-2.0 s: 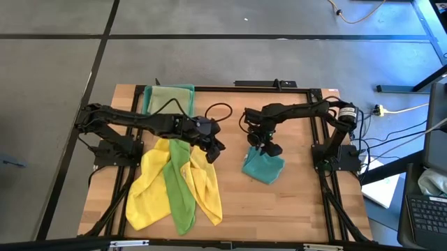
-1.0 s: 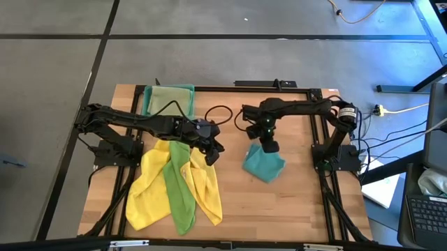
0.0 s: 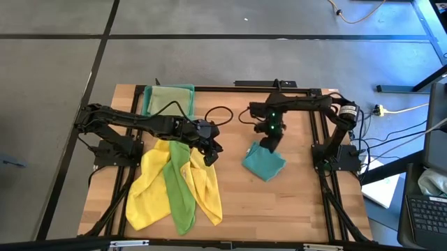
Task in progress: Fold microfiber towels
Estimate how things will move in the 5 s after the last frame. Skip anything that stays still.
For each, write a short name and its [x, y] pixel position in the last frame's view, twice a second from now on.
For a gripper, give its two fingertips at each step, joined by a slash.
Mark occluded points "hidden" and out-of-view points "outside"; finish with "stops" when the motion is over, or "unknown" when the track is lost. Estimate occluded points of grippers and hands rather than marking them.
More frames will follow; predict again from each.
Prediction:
folded teal towel: [264, 161] [264, 161] [264, 161] [264, 161] [262, 162] [261, 163] [261, 163] [260, 163] [259, 163] [255, 159] [252, 160]
robot's left gripper: [222, 148]/[222, 150] [220, 148]/[221, 150] [220, 148]/[221, 150] [220, 148]/[221, 150] [221, 145]/[222, 147] [221, 144]/[222, 146] [221, 144]/[222, 146] [221, 144]/[222, 146] [221, 144]/[222, 146] [225, 135]/[226, 137] [224, 133]/[225, 135]
robot's right gripper: [271, 154]/[274, 150] [287, 163]/[291, 160] [283, 165]/[291, 163] [275, 163]/[283, 161] [275, 165]/[281, 164] [275, 165]/[279, 165] [275, 167]/[278, 167] [266, 163]/[270, 163] [268, 169]/[269, 169] [252, 157]/[252, 156] [249, 162]/[249, 161]

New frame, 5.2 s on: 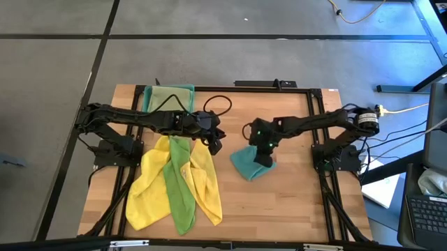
folded teal towel: [252, 162] [257, 158] [263, 158] [268, 158] [272, 158] [272, 158] [272, 158] [272, 157] [272, 153] [272, 143] [250, 137]
robot's left gripper: [224, 134]/[225, 135] [224, 135]/[225, 137] [224, 135]/[225, 137] [224, 136]/[225, 138] [220, 136]/[221, 138] [219, 132]/[220, 134] [220, 138]/[220, 140] [214, 138]/[214, 140] [214, 136]/[214, 138] [214, 136]/[214, 138] [206, 125]/[207, 126]
robot's right gripper: [254, 162]/[255, 162] [263, 156]/[263, 156] [273, 155]/[273, 155] [279, 160]/[281, 158] [275, 156]/[281, 151] [285, 163]/[295, 161] [282, 165]/[294, 170] [271, 170]/[282, 175] [273, 162]/[283, 167] [277, 153]/[281, 154] [254, 140]/[255, 140]

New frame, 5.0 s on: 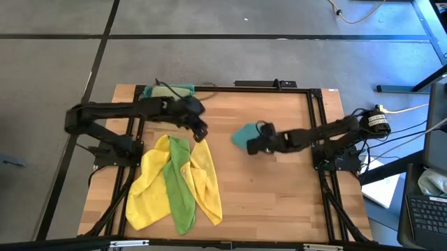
folded teal towel: [250, 137] [237, 117] [226, 109] [224, 107] [224, 106] [223, 105] [218, 104] [208, 110] [177, 132] [163, 118] [162, 113]
robot's left gripper: [206, 125]/[207, 126] [208, 113]/[209, 117] [218, 117]/[218, 128] [216, 109]/[217, 120] [222, 110]/[222, 119] [223, 104]/[224, 114] [219, 97]/[221, 105] [206, 101]/[206, 101] [178, 131]/[178, 131] [167, 113]/[167, 113] [167, 104]/[167, 104]
robot's right gripper: [254, 140]/[255, 140] [241, 116]/[241, 116] [233, 105]/[233, 106] [230, 102]/[230, 102] [230, 102]/[230, 102] [229, 100]/[230, 100] [229, 100]/[229, 100] [228, 103]/[230, 105] [229, 104]/[231, 106] stops

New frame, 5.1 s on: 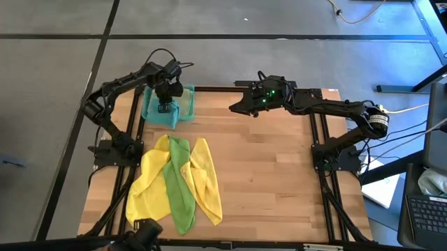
folded teal towel: [162, 112] [168, 104] [170, 103] [172, 102] [172, 101] [172, 101] [172, 101] [174, 104] stops
robot's left gripper: [169, 102]/[169, 102] [172, 98]/[172, 98] [174, 91]/[175, 93] [172, 82]/[173, 88] [185, 91]/[186, 97] [195, 83]/[196, 90] [177, 87]/[178, 94] [189, 89]/[190, 95] [180, 80]/[181, 87] [170, 80]/[172, 85] [165, 84]/[168, 89]

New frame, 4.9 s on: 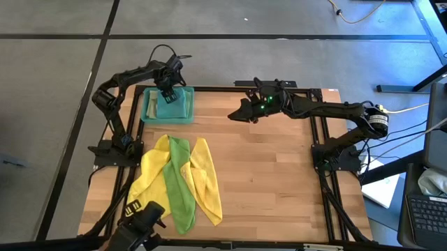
yellow towel: [203, 181] [203, 181] [203, 181] [203, 181] [203, 181] [203, 181] [207, 180] [219, 175] [237, 174] [242, 174] [242, 174]
robot's left gripper: [163, 87]/[166, 93] [175, 83]/[178, 87] [179, 117]/[181, 120] [172, 126]/[174, 129] [172, 139]/[173, 142] [171, 136]/[172, 140] [171, 134]/[173, 137] [171, 129]/[173, 132] [180, 129]/[183, 131] [214, 155]/[214, 159] [242, 186]/[242, 191]
robot's right gripper: [228, 117]/[230, 118] [231, 113]/[232, 113] [229, 134]/[230, 133] [203, 155]/[203, 151] [195, 170]/[196, 166] [201, 175]/[201, 171] [204, 169]/[204, 169] [253, 165]/[253, 165] [280, 169]/[280, 169] [283, 164]/[282, 158] [288, 164]/[284, 157]

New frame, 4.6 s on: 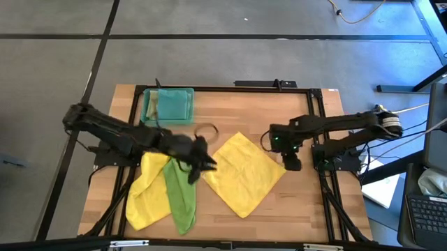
robot's left gripper: [217, 164]/[216, 169] [247, 191]/[247, 197] [245, 212]/[244, 220] [244, 212]/[241, 224] [245, 206]/[243, 219] [244, 208]/[243, 219] [244, 218]/[244, 221] [247, 219]/[247, 219] [244, 210]/[244, 210] [237, 191]/[237, 191] [221, 189]/[221, 189]
robot's right gripper: [283, 163]/[282, 157] [289, 165]/[286, 158] [289, 167]/[284, 158] [288, 166]/[284, 156] [288, 165]/[283, 156] [288, 165]/[283, 156] [288, 165]/[283, 156] [289, 168]/[284, 159] [293, 176]/[287, 170] [288, 174]/[282, 166] [263, 170]/[258, 160]

